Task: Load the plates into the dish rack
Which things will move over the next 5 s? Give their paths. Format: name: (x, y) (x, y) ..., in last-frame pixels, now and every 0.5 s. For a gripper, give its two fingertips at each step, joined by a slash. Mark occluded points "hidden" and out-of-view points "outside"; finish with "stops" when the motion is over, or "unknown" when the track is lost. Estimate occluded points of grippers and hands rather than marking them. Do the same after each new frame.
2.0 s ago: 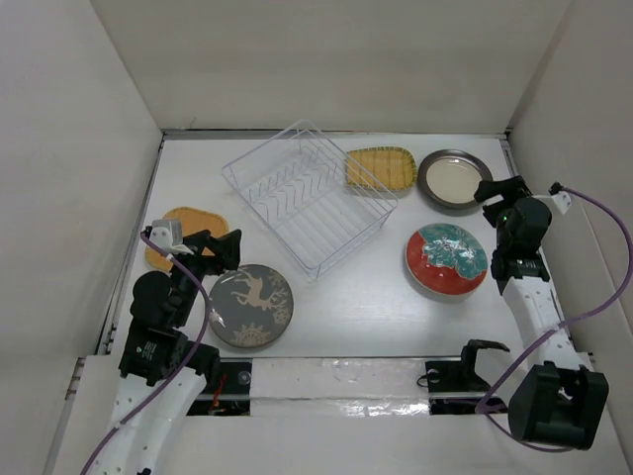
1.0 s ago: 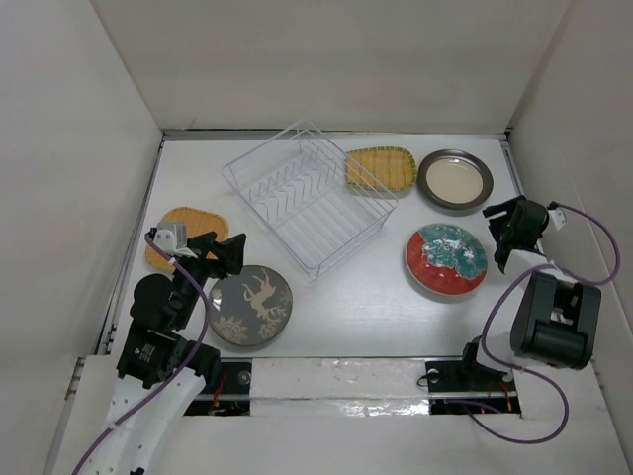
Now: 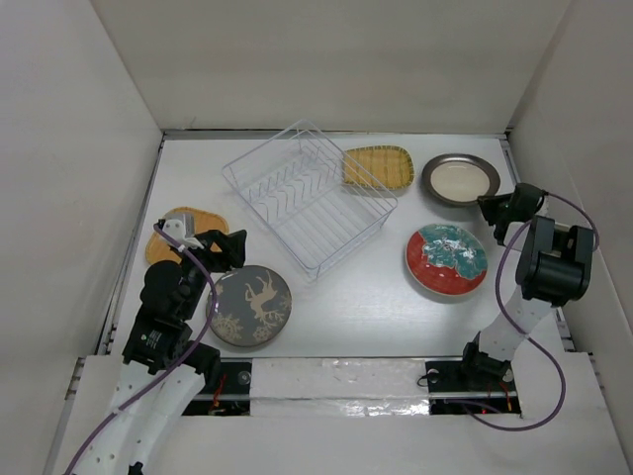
cream plate with dark rim: (461, 179) (387, 116) (333, 116) (311, 131) (308, 149) (311, 154) stops
grey reindeer plate: (249, 305) (249, 305) (249, 305) (249, 305) (249, 305) (249, 305) (249, 305) (254, 307) (278, 297) (296, 207) (299, 166)
robot's right gripper: (479, 196)/(479, 196) (441, 106)/(442, 106) (354, 108)/(354, 108) (329, 123)/(329, 123) (322, 151)/(324, 150) (337, 154)/(346, 152) (297, 292)/(312, 290) (278, 313)/(282, 314) (312, 319)/(312, 319) (335, 195)/(335, 195) (323, 132)/(323, 132)

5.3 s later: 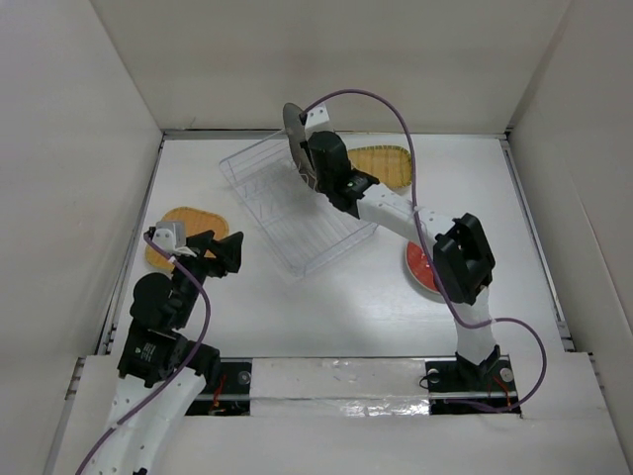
grey reindeer plate: (301, 143) (298, 157) (304, 159) stops
orange square woven plate: (187, 240) (187, 240) (187, 240) (187, 240) (187, 240) (189, 236) (189, 238) (178, 224) (179, 197) (209, 189) (239, 182)
robot's left gripper: (213, 230)/(240, 231) (219, 229)/(237, 227) (232, 231)/(235, 230) (186, 270)/(195, 248) (176, 279)/(180, 257) (184, 268)/(185, 260) (175, 260)/(175, 256) (162, 253)/(163, 249) (141, 209)/(143, 206) (174, 199)/(176, 197) (189, 206)/(196, 200)
robot's right gripper: (323, 141)/(323, 141) (316, 158)/(316, 158) (307, 160)/(334, 156) (327, 149)/(355, 140) (321, 160)/(346, 148) (323, 159)/(345, 149) (334, 157)/(339, 154) (302, 180)/(303, 179) (258, 194)/(272, 181) (241, 201)/(251, 196) (258, 186)/(259, 186)

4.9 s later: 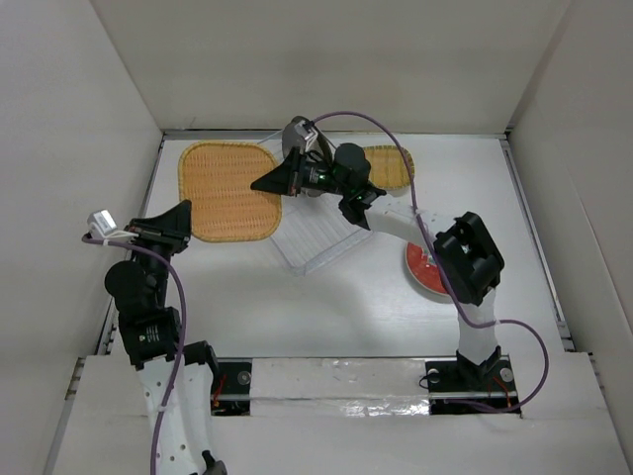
orange square woven plate: (229, 191) (265, 157) (292, 135) (289, 146) (289, 135) (290, 135) (289, 152) (294, 158) stops
robot's left gripper: (184, 202)/(187, 200) (186, 216)/(208, 205) (215, 234)/(239, 232) (218, 236)/(242, 235) (219, 235)/(242, 234) (219, 235)/(243, 234) (221, 236)/(244, 235) (221, 236)/(244, 235) (230, 238)/(235, 238) stops
robot's right gripper: (252, 188)/(252, 188) (280, 163)/(281, 162) (304, 125)/(305, 124) (298, 133)/(300, 133) (298, 113)/(300, 112) (296, 125)/(298, 124) (298, 147)/(300, 147) (305, 171)/(321, 169) (397, 149)/(397, 149) (414, 174)/(425, 187) (397, 169)/(403, 181)

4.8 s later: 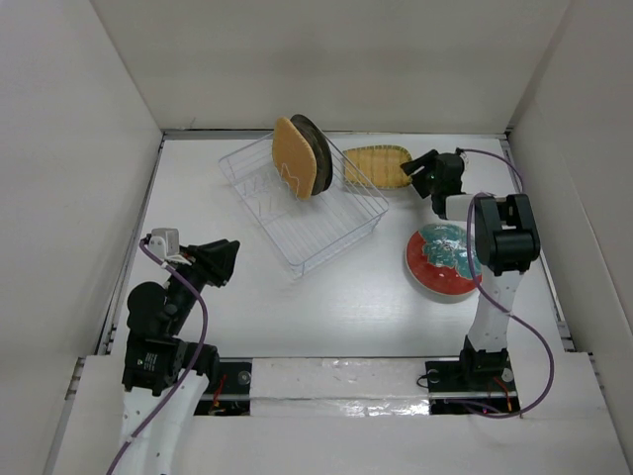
yellow bamboo plate: (378, 167) (376, 166) (411, 122) (318, 95) (286, 133) (283, 153) (283, 163) stops
robot's left gripper: (227, 239)/(237, 240) (226, 238)/(237, 239) (225, 238)/(237, 239) (225, 238)/(237, 239) (224, 239)/(237, 240) (225, 239)/(237, 240) (225, 239)/(237, 240) (225, 239)/(237, 240) (224, 240)/(236, 242) (230, 246)/(242, 250) (223, 249)/(236, 253)
robot's right gripper: (402, 166)/(411, 179) (398, 179)/(399, 180) (433, 135)/(434, 137) (338, 79)/(341, 79) (300, 124)/(302, 124) (296, 138)/(299, 137) (290, 149)/(293, 148) (283, 157)/(300, 151) (369, 145)/(369, 145) (503, 232)/(517, 257) (470, 262)/(485, 287)

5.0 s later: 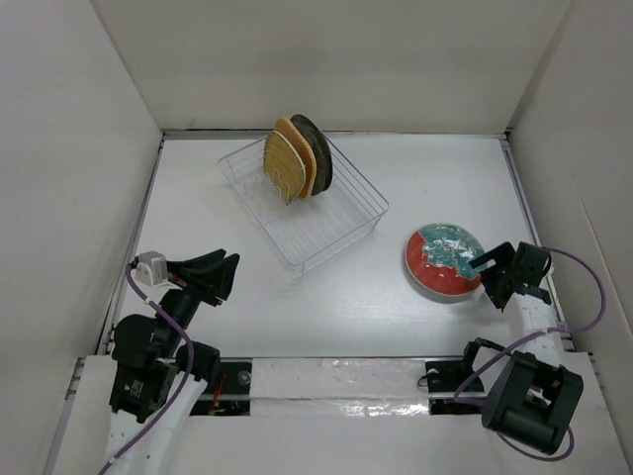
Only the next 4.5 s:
red and teal plate: (446, 259) (440, 249) (450, 233) (375, 161) (296, 140) (266, 159) (265, 169) (266, 171) stops
robot's right gripper: (470, 262)/(485, 287) (462, 267)/(464, 271) (474, 254)/(474, 254) (440, 159)/(441, 160) (306, 112)/(307, 112) (280, 134)/(281, 134) (268, 140)/(269, 139) (275, 133)/(276, 132) (269, 150)/(270, 150) (258, 155)/(275, 148)

